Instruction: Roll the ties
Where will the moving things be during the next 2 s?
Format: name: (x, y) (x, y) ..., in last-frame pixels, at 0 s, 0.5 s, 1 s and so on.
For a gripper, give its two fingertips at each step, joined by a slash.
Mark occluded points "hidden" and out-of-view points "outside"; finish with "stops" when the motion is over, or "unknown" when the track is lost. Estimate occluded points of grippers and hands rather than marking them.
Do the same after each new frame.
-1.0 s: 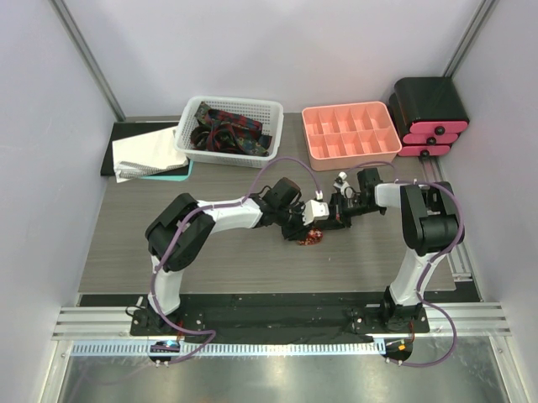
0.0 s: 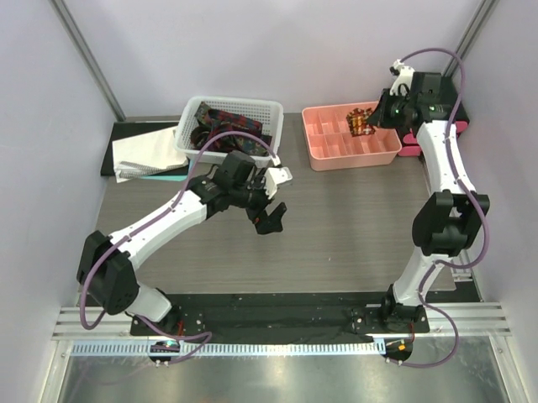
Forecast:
rolled red patterned tie: (361, 122) (380, 135) (388, 141) stops
robot's left gripper: (272, 204)/(283, 228) (261, 213)/(273, 237) (260, 214)/(273, 238) (260, 214)/(273, 238) (249, 200)/(267, 217)
robot's right gripper: (368, 122)/(368, 122) (387, 128)/(388, 128) (392, 135)/(393, 135) (388, 138)/(389, 137) (374, 124)/(398, 120)

